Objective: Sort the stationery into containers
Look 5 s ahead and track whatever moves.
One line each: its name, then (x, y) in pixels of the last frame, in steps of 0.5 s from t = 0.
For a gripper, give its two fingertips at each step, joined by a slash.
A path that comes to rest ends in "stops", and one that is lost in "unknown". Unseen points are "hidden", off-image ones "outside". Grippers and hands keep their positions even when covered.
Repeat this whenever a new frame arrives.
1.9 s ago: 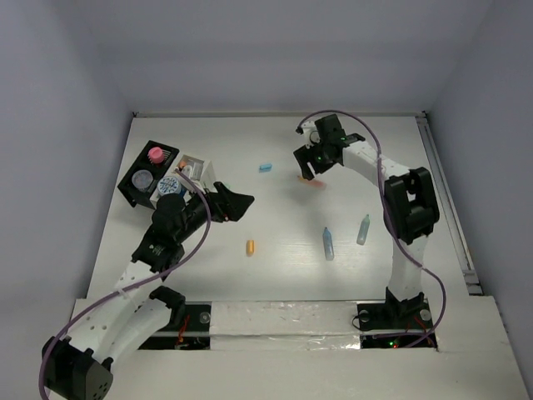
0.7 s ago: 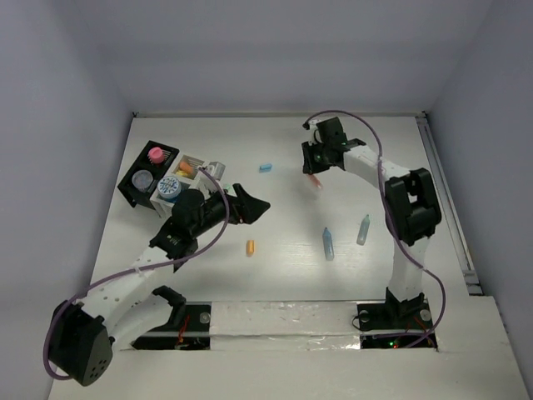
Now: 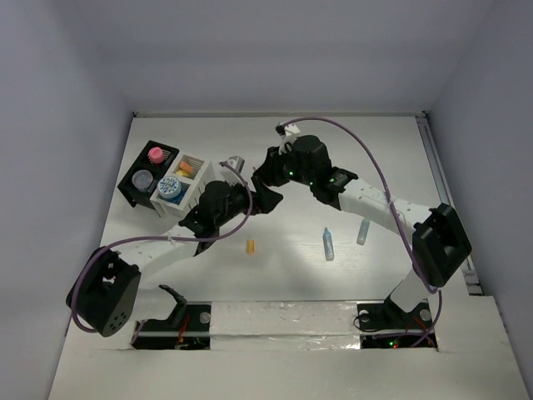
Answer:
orange highlighter body: (258, 179) (259, 177) (250, 177) (229, 180) (210, 184) (205, 186) stops
left gripper: (282, 197)/(255, 177) (272, 189)/(247, 173) (262, 188)/(245, 181) (241, 193)/(226, 188) (223, 196)/(208, 192) (216, 197)/(202, 193) stops
right gripper: (254, 175)/(261, 181) (254, 172)/(261, 178) (251, 171)/(268, 183) (251, 204)/(268, 213) (246, 243)/(260, 246) (232, 265)/(246, 264) (220, 258)/(233, 260) (225, 243)/(238, 240) (234, 240)/(246, 235) (243, 242)/(251, 238) (250, 244)/(255, 241)

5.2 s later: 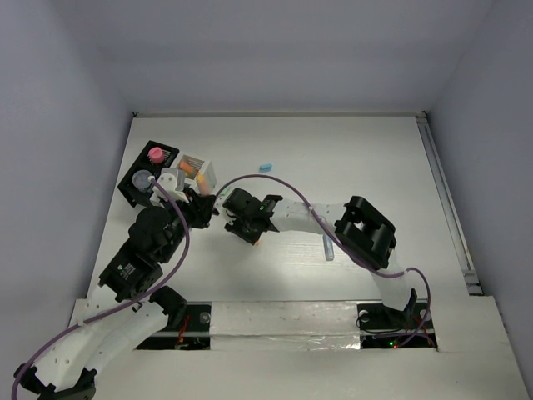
orange highlighter body: (202, 186) (218, 186) (250, 194) (264, 198) (266, 198) (266, 198) (265, 195) (266, 196) (269, 195) (271, 197) (272, 198)
orange highlighter cap: (253, 242) hidden (262, 162) (263, 163) (262, 167) (260, 170) (261, 174) (261, 176) (264, 176) (272, 177) (276, 178)
left gripper: (215, 197)/(201, 193) (231, 197)/(216, 194) (261, 207)/(250, 201) (274, 211)/(264, 204) (276, 211)/(265, 204) (277, 210)/(266, 203) (275, 208)/(264, 201) (276, 208)/(265, 202) (279, 207)/(268, 200) stops
right gripper: (251, 244)/(257, 241) (262, 189)/(271, 196) (259, 161)/(262, 169) (258, 153)/(261, 161) (258, 156)/(260, 164) (255, 160)/(258, 167) (256, 163)/(259, 171) (256, 165)/(258, 172) (259, 164)/(261, 172) (271, 165)/(273, 174) (275, 166)/(275, 176)

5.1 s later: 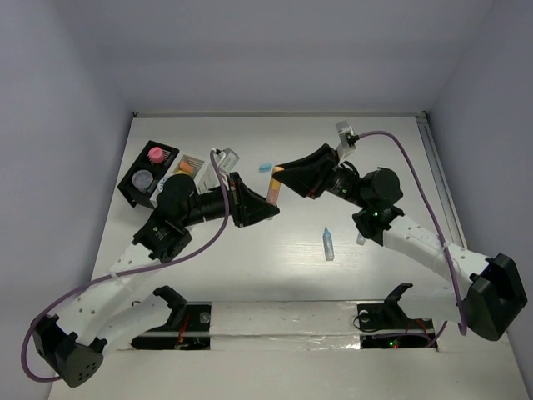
orange highlighter body: (272, 198) (264, 200) (256, 210) (247, 219) (234, 209) (210, 164) (197, 154) (192, 162) (193, 173) hidden hidden
orange highlighter cap: (276, 178) (270, 180) (260, 190) (250, 200) (237, 190) (213, 147) (199, 138) (193, 148) (195, 166) stops
left gripper: (279, 211)/(269, 202) (270, 212)/(261, 204) (260, 203)/(252, 195) (251, 194)/(243, 187) (235, 192)/(215, 181) (199, 191)/(163, 183) (193, 190)/(156, 189) (191, 187)/(153, 189) stops
right gripper: (275, 167)/(274, 177) (270, 168)/(267, 178) (260, 179)/(258, 188) (250, 191)/(249, 198) (236, 180)/(234, 187) (212, 139)/(211, 145) (196, 130)/(197, 135) (187, 140)/(193, 147) (188, 152)/(205, 163) (222, 164)/(237, 174) (224, 184)/(237, 188)

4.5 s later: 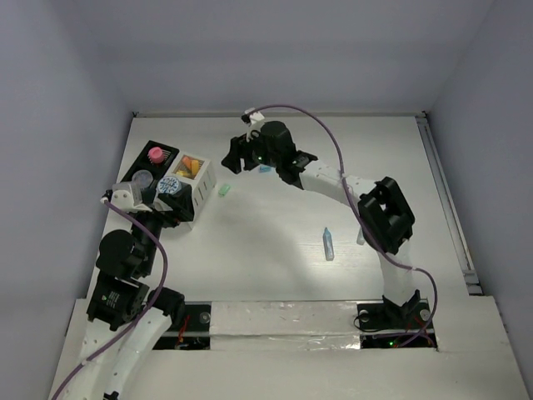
green highlighter cap: (224, 190) (224, 190) hidden hidden hidden hidden (303, 193) stops
green highlighter body: (363, 230) hidden hidden (363, 230) hidden (363, 230) (363, 230) (363, 230) (363, 230) (362, 227) (353, 206)
left gripper: (191, 185)/(153, 187) (192, 186)/(154, 185) (192, 186)/(155, 184) (193, 186)/(155, 185) (196, 187)/(158, 185) (206, 188)/(171, 186) (208, 190)/(175, 186) (210, 195)/(176, 188) (211, 198)/(179, 190) (218, 199)/(188, 191) (242, 207)/(215, 194)
right gripper: (222, 162)/(237, 173) (224, 182)/(237, 187) (223, 196)/(235, 197) (222, 198)/(232, 200) (244, 205)/(253, 209) (280, 200)/(288, 204) (304, 197)/(313, 198) (335, 208)/(350, 210) (354, 220)/(370, 226) (356, 220)/(367, 225) (349, 204)/(357, 208)

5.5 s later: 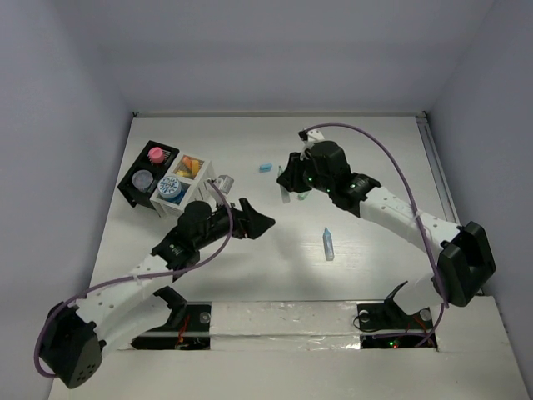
green highlighter cap: (303, 193) (303, 193) (303, 193) (303, 193) (303, 193) (303, 193) hidden hidden hidden hidden (272, 168)
green highlighter body: (283, 184) (274, 186) (267, 188) (264, 189) (257, 196) (258, 206) (259, 209) (259, 209) (259, 209) (267, 214) (278, 203)
left gripper: (275, 222)/(243, 198) (278, 211)/(248, 191) (279, 205)/(250, 189) (276, 205)/(255, 195) (267, 212)/(252, 207) (266, 222)/(253, 216) (266, 225)/(254, 219) (266, 225)/(254, 219) (267, 225)/(254, 219) (274, 230)/(262, 223) (286, 218)/(274, 212)
right gripper: (277, 181)/(286, 189) (269, 184)/(278, 192) (262, 188)/(272, 196) (263, 186)/(276, 195) (277, 181)/(292, 191) (292, 200)/(305, 202) (293, 196)/(305, 197) (297, 194)/(305, 194) (296, 192)/(304, 192) (289, 176)/(296, 183) (270, 168)/(277, 176)

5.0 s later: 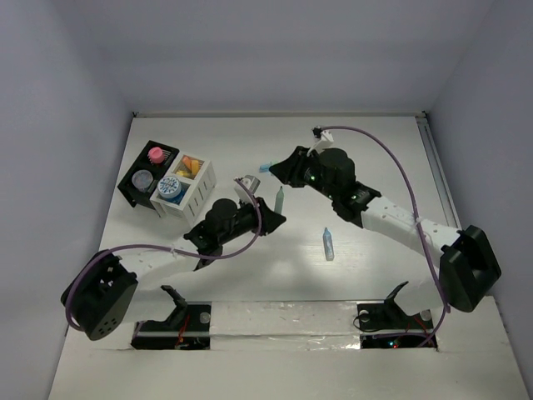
green highlighter cap: (272, 168) (273, 170) (272, 172) (271, 173) (269, 173) (274, 171) (276, 175) (274, 176) (271, 173) (240, 157) (217, 130)
green highlighter body: (278, 203) (275, 200) (273, 197) (270, 195) (268, 193) (272, 190) (272, 194) (271, 194) (268, 191) (243, 176) (219, 148)
left gripper: (286, 218)/(274, 212) (283, 214)/(271, 208) (281, 212)/(268, 206) (279, 209)/(266, 203) (277, 207)/(265, 202) (281, 202)/(268, 197) (279, 207)/(268, 201) (278, 208)/(267, 201) (277, 205)/(266, 197) (257, 195)/(227, 181) (201, 193)/(168, 190)
right gripper: (270, 168)/(277, 176) (269, 171)/(276, 179) (268, 173)/(275, 180) (266, 174)/(273, 181) (264, 174)/(272, 181) (268, 172)/(275, 179) (270, 177)/(276, 184) (268, 177)/(274, 184) (265, 174)/(271, 181) (236, 158)/(242, 166) (212, 130)/(218, 137)

